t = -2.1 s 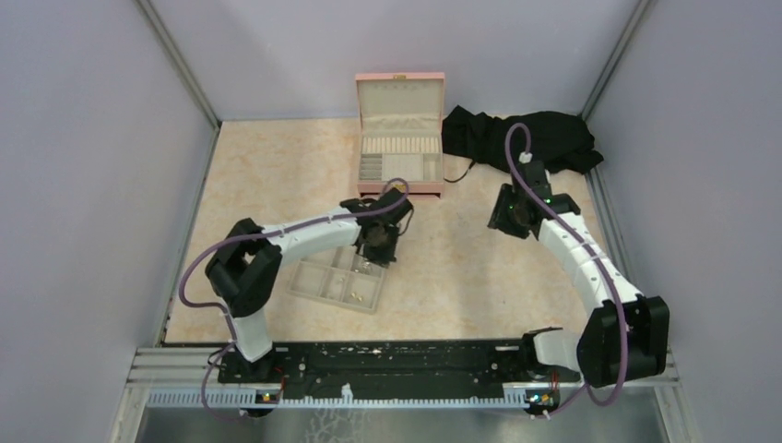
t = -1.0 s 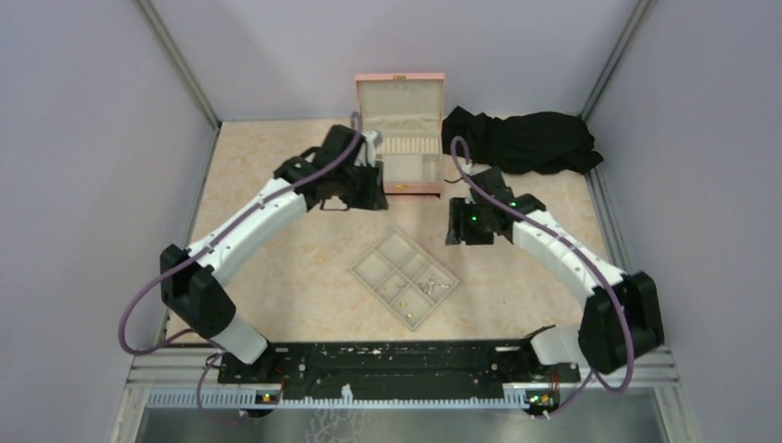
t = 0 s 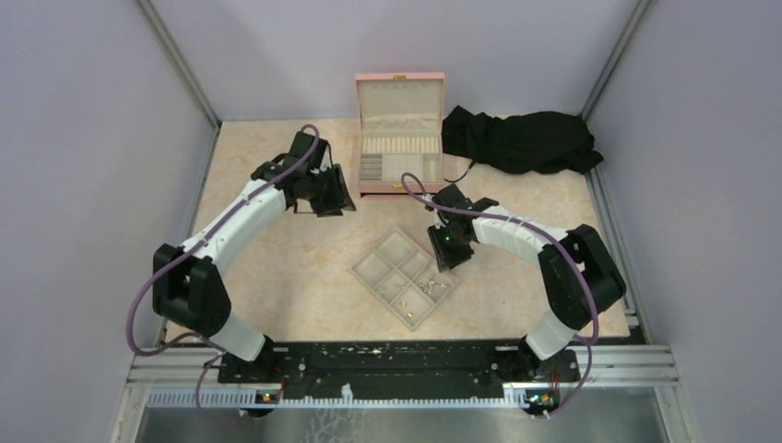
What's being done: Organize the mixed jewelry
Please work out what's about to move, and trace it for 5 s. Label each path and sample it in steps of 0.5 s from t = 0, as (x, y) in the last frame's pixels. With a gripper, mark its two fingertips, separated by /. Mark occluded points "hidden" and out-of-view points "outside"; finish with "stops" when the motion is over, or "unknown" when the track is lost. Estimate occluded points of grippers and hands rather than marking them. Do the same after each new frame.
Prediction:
pink jewelry box: (400, 136) (400, 136) (400, 136) (400, 136) (400, 136) (400, 136) (394, 140) (367, 168) (386, 182) stops
beige compartment tray with jewelry: (406, 278) (415, 265) (445, 251) (454, 250) (455, 251) (455, 251) (455, 250) (458, 246) (464, 246) (469, 252) (465, 252)
robot's left gripper: (343, 212)/(355, 208) (342, 173)/(359, 165) (344, 138)/(364, 134) (348, 130)/(366, 128) (355, 145)/(365, 144) (361, 147)/(364, 147) (355, 152)/(355, 152) (325, 196)/(325, 196) (360, 225)/(364, 221) (361, 234)/(373, 225) (353, 224)/(368, 217)
robot's right gripper: (440, 270)/(448, 267) (447, 268)/(447, 268) (483, 270)/(483, 270) (488, 270)/(489, 270) (488, 271)/(488, 271) (488, 271)/(488, 271) (488, 270)/(488, 270) (490, 266)/(490, 266) (497, 267)/(497, 267) (504, 272)/(504, 272) (499, 273)/(499, 274)

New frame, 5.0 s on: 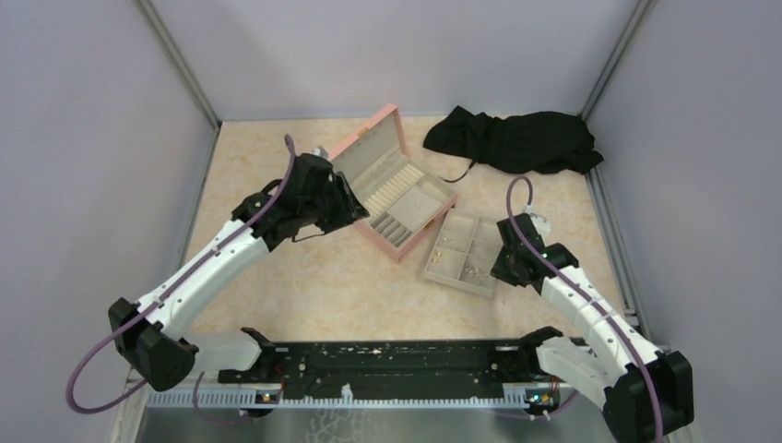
beige compartment tray with jewelry: (464, 252) (458, 247) (457, 243) (457, 240) (456, 239) (455, 241) (455, 248) stops
robot's left gripper: (353, 220)/(368, 214) (325, 178)/(340, 171) (314, 175)/(329, 167) (313, 176)/(327, 168) (317, 181)/(331, 173) stops
robot's right gripper: (498, 273)/(498, 273) (492, 271)/(493, 271) (490, 263)/(491, 263) (490, 260)/(491, 260) (489, 257)/(489, 257) (491, 258)/(491, 258) (488, 271)/(489, 271) (483, 259)/(496, 267) (488, 258)/(501, 264) (495, 237)/(507, 244) (500, 244)/(500, 244)

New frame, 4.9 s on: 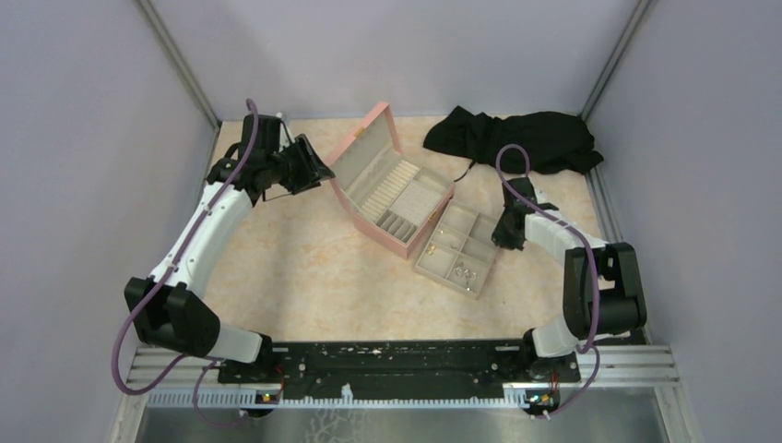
pink jewelry box: (390, 182) (390, 182) (390, 182) (387, 181) (383, 180) (380, 179) (380, 179) (377, 178) (373, 177) (367, 176) (382, 194)
beige compartment tray with jewelry: (458, 248) (457, 246) (455, 244) (445, 236) (432, 228) (420, 221) (420, 221) (417, 219) hidden hidden hidden
robot's left gripper: (320, 182)/(333, 174) (317, 181)/(330, 174) (314, 181)/(327, 172) (314, 180)/(326, 172) (313, 180)/(326, 172) (306, 168)/(321, 160) (281, 142)/(295, 132) (328, 155)/(338, 146) (332, 154)/(342, 145) (331, 155)/(342, 148) (412, 162)/(425, 163)
robot's right gripper: (500, 244)/(500, 244) (499, 241)/(500, 241) (497, 240)/(498, 240) (492, 237)/(492, 237) (481, 229)/(481, 229) (450, 203)/(464, 213) (470, 222)/(470, 222) (437, 209)/(437, 209) (442, 215)/(442, 215) (457, 202)/(457, 202) (502, 222)/(502, 222)

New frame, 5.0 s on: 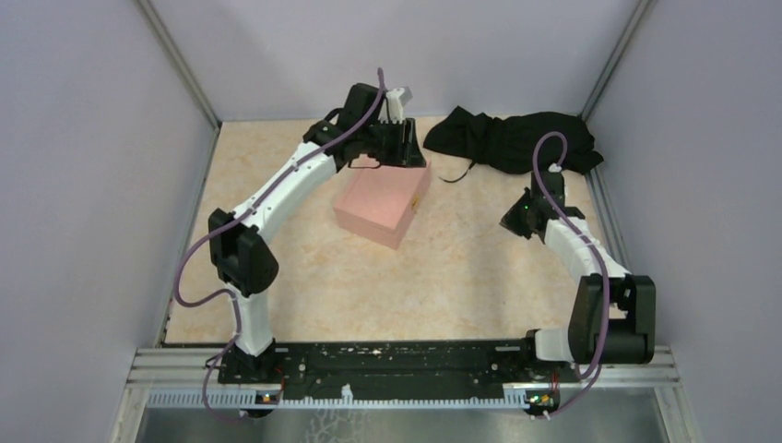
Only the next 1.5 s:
robot's left gripper: (411, 160)/(424, 162) (406, 183)/(416, 185) (392, 149)/(409, 153) (330, 167)/(363, 167)
robot's right gripper: (502, 222)/(502, 223) (503, 226)/(504, 227) (509, 222)/(510, 223) (519, 172)/(542, 184)

